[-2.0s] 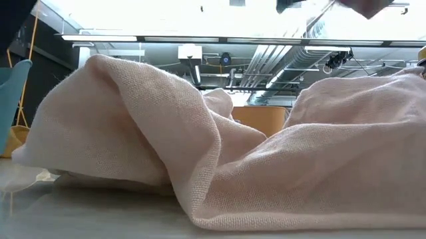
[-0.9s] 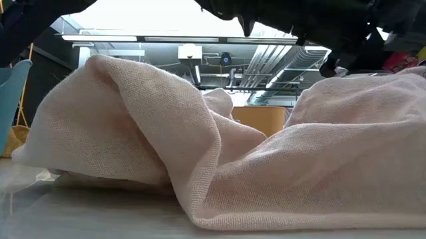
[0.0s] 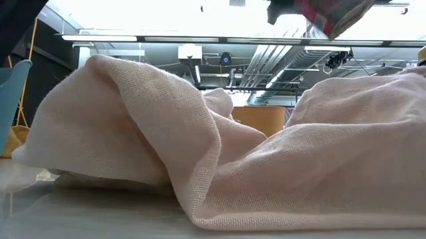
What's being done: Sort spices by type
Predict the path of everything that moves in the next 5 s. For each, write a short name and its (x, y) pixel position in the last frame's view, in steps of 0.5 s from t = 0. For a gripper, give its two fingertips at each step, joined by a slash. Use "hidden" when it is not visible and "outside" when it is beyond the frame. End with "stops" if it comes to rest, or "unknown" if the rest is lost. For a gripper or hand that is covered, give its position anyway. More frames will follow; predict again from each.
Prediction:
red spice packet: (336, 3) (344, 2) (351, 1) (355, 0) (353, 0) (359, 0) (379, 0) (395, 16) (401, 50) (397, 59) (393, 68)
robot's left gripper: (322, 7)/outside outside outside outside outside outside outside outside (408, 54)/outside (412, 62)/outside (409, 64)/outside

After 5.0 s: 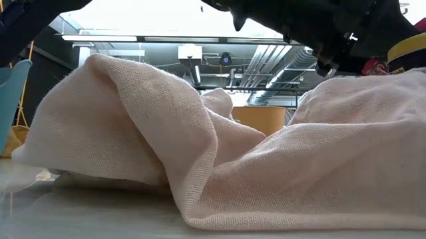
red spice packet: (393, 68) (386, 76) (379, 83) hidden hidden hidden hidden hidden hidden hidden hidden
spice jar with yellow lid: (425, 83) (416, 81) (406, 80) stops
robot's left gripper: (409, 64)/outside (409, 64)/outside (406, 67)/outside (398, 72)/outside (341, 45)/(349, 30) (291, 34)/(292, 3) outside outside outside outside outside
robot's right gripper: outside outside outside outside outside (382, 58)/(382, 58) (384, 76)/(384, 76) (375, 95)/(375, 95) (398, 108)/(398, 108) (338, 37)/(338, 37) outside/(353, 18)

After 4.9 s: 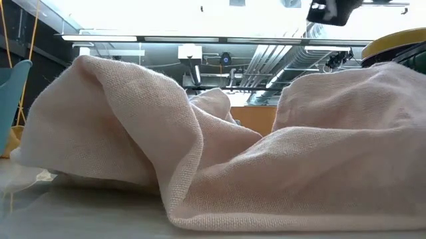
spice jar with yellow lid: (406, 80) (406, 80) (404, 80) (395, 83) (361, 90) (349, 92) (345, 89) (325, 72) (261, 51) (265, 81) (267, 98)
robot's left gripper: outside outside outside outside outside outside outside outside (166, 3)/outside (164, 9)/outside (165, 23)/(178, 10)
robot's right gripper: outside/(341, 18) outside/(357, 56) outside/(353, 86) (421, 49)/(353, 86) (380, 67)/(331, 88) (376, 76)/(335, 95) (366, 98)/(330, 111) (343, 72)/(320, 84) (256, 48)/(259, 48) (258, 83)/(266, 84) (256, 114)/(263, 115)

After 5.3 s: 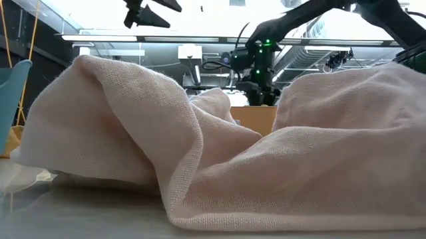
robot's left gripper: (170, 26)/(180, 12) (172, 28)/(181, 14) (172, 28)/(181, 14) (172, 28)/(181, 14) (172, 28)/(181, 14) (172, 28)/(181, 15) (172, 28)/(181, 14) (136, 60)/(148, 53) (105, 97)/(119, 99) (97, 111)/(113, 113) (99, 112)/(114, 114)
robot's right gripper: (255, 119)/(263, 120) (256, 119)/(266, 120) (261, 120)/(269, 119) (270, 120)/(273, 119) (272, 119)/(267, 118) (274, 119)/(269, 117) (286, 116)/(276, 113) (261, 83)/(260, 84) (236, 22)/(239, 40) (234, 16)/(234, 34) (233, 16)/(235, 35)

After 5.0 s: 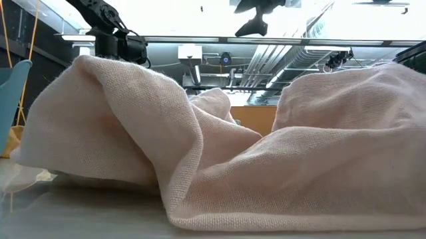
robot's left gripper: (99, 112)/(114, 114) (99, 117)/(115, 119) (100, 117)/(110, 118) (158, 60)/(165, 56) (205, 81)/(212, 79) (203, 108)/(207, 109) (192, 114)/(193, 115) (192, 114)/(193, 116) (190, 108)/(192, 109) (173, 74)/(177, 73) (156, 45)/(156, 45)
robot's right gripper: (233, 16)/(235, 35) (232, 15)/(236, 36) (232, 15)/(236, 36) (222, 8)/(227, 28) (216, 1)/(222, 22) (213, 2)/(221, 22) outside/(219, 19) outside/(219, 18) outside/(218, 18) (220, 19)/(230, 30) (208, 73)/(210, 74)

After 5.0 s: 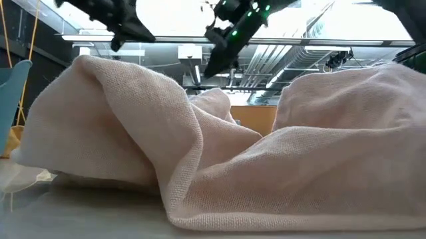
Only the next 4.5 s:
robot's left gripper: (155, 43)/(155, 43) (146, 37)/(146, 37) (146, 37)/(146, 37) (146, 37)/(146, 37) (146, 38)/(146, 38) (145, 39)/(145, 39) (147, 35)/(147, 35) (152, 6)/(152, 6) (151, 13)/(151, 13) (150, 12)/(150, 12)
robot's right gripper: (205, 76)/(206, 77) (191, 100)/(191, 100) (189, 112)/(189, 112) (202, 119)/(202, 119) (224, 118)/(224, 118) (231, 118)/(231, 118) (223, 80)/(223, 80) (217, 52)/(217, 52) (262, 45)/(262, 45) (319, 60)/(319, 60)

